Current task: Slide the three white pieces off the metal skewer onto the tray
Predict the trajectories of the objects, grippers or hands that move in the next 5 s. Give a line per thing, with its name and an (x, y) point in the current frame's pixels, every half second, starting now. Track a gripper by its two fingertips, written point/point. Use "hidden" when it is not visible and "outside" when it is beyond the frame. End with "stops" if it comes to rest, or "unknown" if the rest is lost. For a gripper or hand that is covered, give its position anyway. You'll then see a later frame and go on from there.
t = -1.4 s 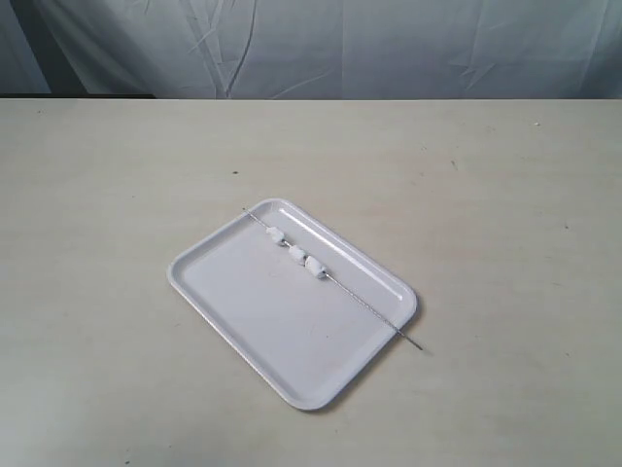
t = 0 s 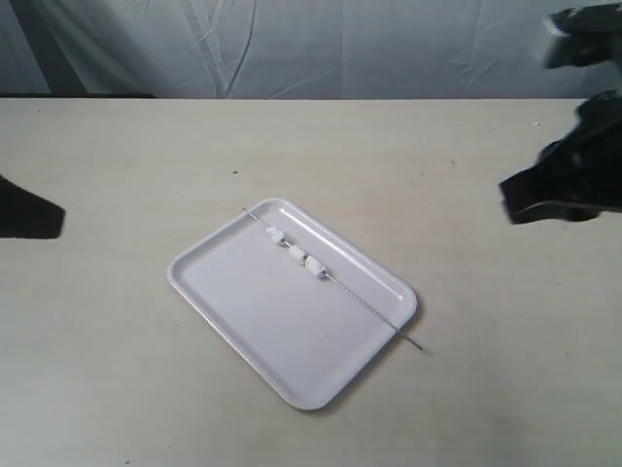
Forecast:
metal skewer: (332, 279) (332, 279) (332, 279) (332, 279) (332, 275) (279, 282) (286, 286) (312, 288) (294, 298) (283, 316) (291, 328)
small white piece: (276, 234) (276, 234) (276, 234) (276, 234) (276, 228) (236, 220) (248, 218) (277, 217) (260, 224) (243, 230) (245, 233)
small white piece: (297, 254) (297, 254) (297, 254) (297, 254) (297, 247) (251, 242) (262, 241) (289, 241) (271, 248) (256, 258) (259, 265)
small white piece: (315, 267) (315, 267) (315, 267) (315, 267) (315, 261) (263, 260) (271, 260) (297, 260) (279, 268) (266, 280) (269, 287)
robot's left gripper: (63, 222)/(63, 222) (127, 229)/(143, 232) (139, 237)/(159, 239) (141, 236)/(160, 239) (149, 239)/(168, 232) (176, 257)/(188, 238) (247, 246)/(266, 230) (255, 244)/(275, 226) (248, 242)/(268, 224) (247, 242)/(267, 224) (251, 238)/(263, 228)
robot's right gripper: (505, 216)/(515, 213) (379, 314)/(398, 295) (357, 326)/(373, 303) (358, 326)/(370, 307) (364, 318)/(365, 317) (292, 314)/(294, 314) (331, 305)/(332, 305) (342, 328)/(344, 328) (298, 339)/(300, 339) (287, 349)/(289, 348) (294, 361)/(296, 361)

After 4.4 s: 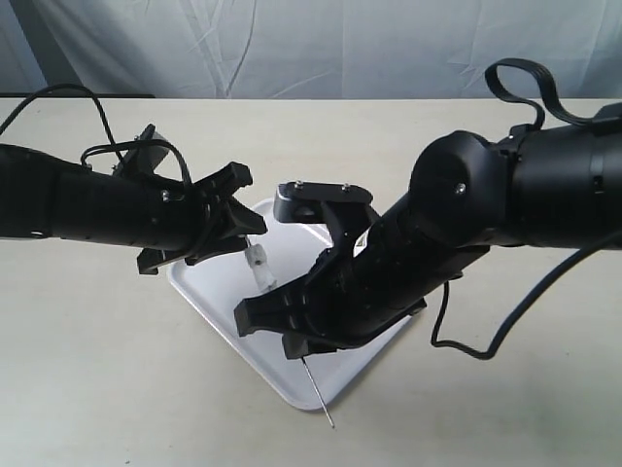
metal skewer: (282, 313) (290, 325) (297, 341) (305, 360) (302, 338) (300, 316) (295, 301) (288, 295) (296, 329) (328, 370) (342, 340)
small white piece: (243, 230) (244, 232) (247, 236) hidden hidden hidden (266, 251) hidden (266, 251) stops
small white piece: (256, 257) (259, 264) (266, 279) (279, 316) (278, 288) (277, 259) (276, 244) (272, 247) (258, 241) (242, 239) (257, 248)
small white piece: (265, 278) (268, 285) (277, 302) (292, 340) (289, 311) (286, 282) (283, 265) (279, 266) (285, 302) (319, 355) (334, 323)
robot's left gripper: (248, 242)/(267, 224) (249, 240)/(265, 225) (254, 238)/(262, 230) (231, 233)/(239, 226) (241, 245)/(266, 224) (260, 248)/(284, 225) (262, 248)/(287, 225) (275, 249)/(291, 235) (264, 246)/(278, 235) (244, 243)/(258, 233) (256, 245)/(271, 234)
robot's right gripper: (287, 349)/(289, 348) (293, 360)/(295, 360) (305, 383)/(307, 382) (348, 444)/(350, 443) (437, 378)/(439, 377) (339, 347)/(341, 347) (295, 340)/(296, 340) (292, 342)/(294, 342) (304, 377)/(306, 377) outside (371, 410)/(373, 409)

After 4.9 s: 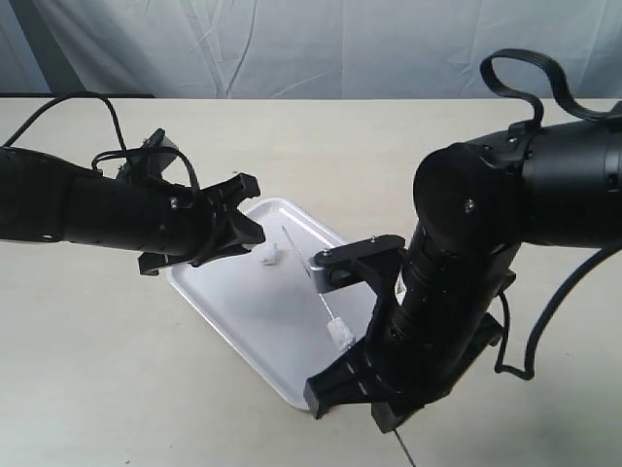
metal skewer: (349, 347) (317, 308) (289, 292) (287, 283) (286, 273) (288, 269) (294, 262) (305, 278) (360, 283) (352, 301) (369, 328)
small white piece: (249, 244) (290, 261) (290, 261) hidden hidden hidden hidden hidden (290, 261) stops
small white piece: (340, 333) (309, 282) (283, 268) (283, 268) (284, 268) (287, 270) (298, 273) (315, 301) hidden hidden (379, 348)
robot's left gripper: (252, 244)/(265, 234) (263, 253)/(291, 229) (278, 262)/(307, 239) (283, 257)/(302, 241) (281, 259)/(306, 238) (283, 271)/(308, 250) (299, 271)/(322, 247) (304, 270)/(315, 260) (283, 276)/(295, 268) (240, 290)/(251, 285) (245, 286)/(257, 280)
robot's right gripper: (382, 427)/(384, 426) (327, 364)/(328, 364) (295, 351)/(296, 351) (285, 343)/(287, 343) (294, 330)/(295, 329) (313, 331)/(315, 330) (313, 329)/(315, 329) (321, 342)/(322, 341) (383, 369)/(385, 368) (368, 345)/(370, 344) (389, 375)/(391, 374)

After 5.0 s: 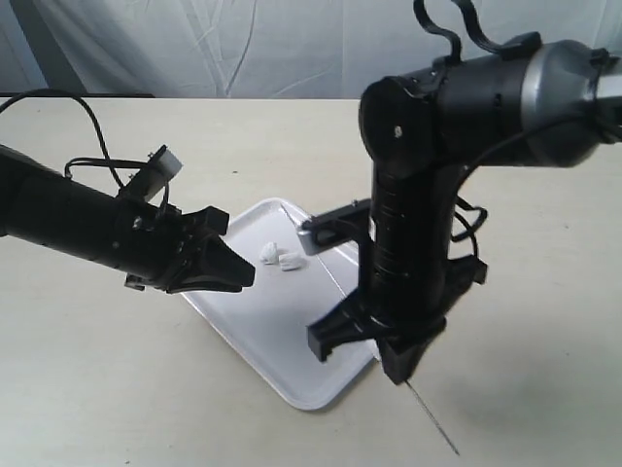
metal skewer: (369, 328) (374, 386) (397, 360) (364, 336) (339, 317) (341, 321) (334, 320) (326, 318) (324, 315) (323, 312) (324, 304)
small white piece: (379, 348) (384, 413) (404, 381) (370, 353) (343, 331) (347, 335) (340, 337) (331, 334) (327, 324) (323, 315) hidden
robot's left gripper: (245, 286)/(257, 280) (261, 287)/(272, 282) (292, 270)/(304, 256) (299, 300)/(317, 282) (333, 328)/(355, 310) (339, 333)/(363, 317) (335, 339)/(356, 326) (336, 335)/(351, 326) (333, 323)/(345, 315) (321, 313)/(333, 306) (312, 278)/(324, 271)
robot's right gripper: (389, 375)/(391, 374) (406, 456)/(408, 455) (422, 420)/(424, 420) (415, 357)/(417, 356) (352, 371)/(354, 371) (360, 370)/(362, 369) (354, 370)/(356, 369) (344, 369)/(346, 369) (344, 366)/(346, 366) (339, 361)/(341, 360) (341, 353)/(343, 353)

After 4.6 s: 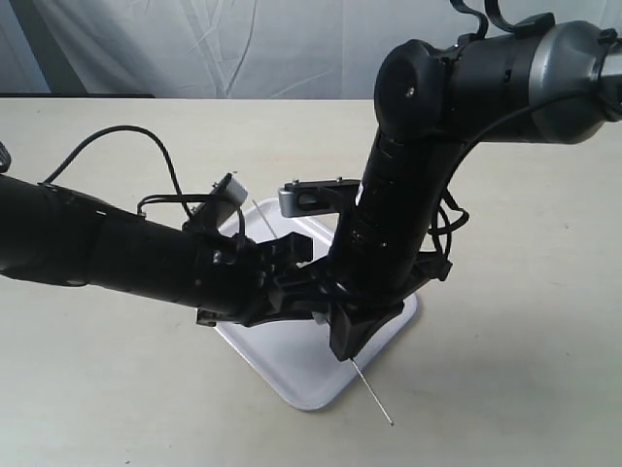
metal skewer: (323, 311) (324, 302) (325, 294) (331, 293) (338, 295) (345, 296) (339, 287) (330, 274) (329, 283) (340, 323) (351, 329)
small white piece: (322, 313) hidden hidden hidden hidden (327, 265) hidden hidden hidden (282, 237) (281, 237)
robot's left gripper: (319, 309)/(331, 302) (310, 274)/(322, 268) (306, 256)/(318, 250) (311, 258)/(323, 251) (278, 249)/(308, 224) (300, 258)/(334, 224) (304, 259)/(338, 225) (313, 251)/(332, 231) (314, 249)/(330, 234) (288, 242)/(304, 229) (280, 237)/(290, 230)
robot's right gripper: (338, 358)/(340, 358) (341, 353)/(343, 352) (336, 344)/(338, 344) (350, 333)/(352, 333) (395, 378)/(396, 378) (369, 345)/(371, 345) (338, 329)/(339, 329) (336, 311)/(338, 311) (329, 316)/(330, 315) (338, 345)/(340, 345) (354, 362)/(355, 361)

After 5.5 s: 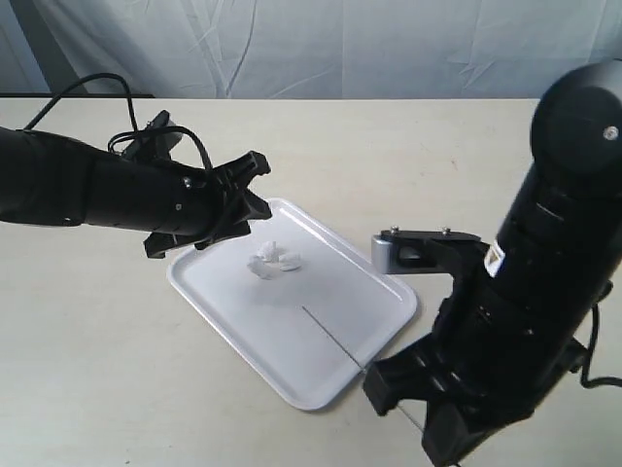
metal skewer: (384, 389) (430, 330) (372, 308) (347, 287) stops
small white piece: (259, 267) (230, 270) hidden (230, 270) stops
robot's left gripper: (251, 227)/(273, 210) (261, 246)/(282, 236) (239, 281)/(254, 278) (204, 281)/(204, 281) (139, 277)/(139, 277) (43, 290)/(44, 290) outside outside outside outside outside
robot's right gripper: (431, 455)/(433, 455) (456, 371)/(458, 370) (390, 346)/(392, 345) (362, 321)/(369, 319) (357, 322)/(378, 314) (373, 168)/(400, 159) (534, 181)/(557, 169) outside outside outside outside

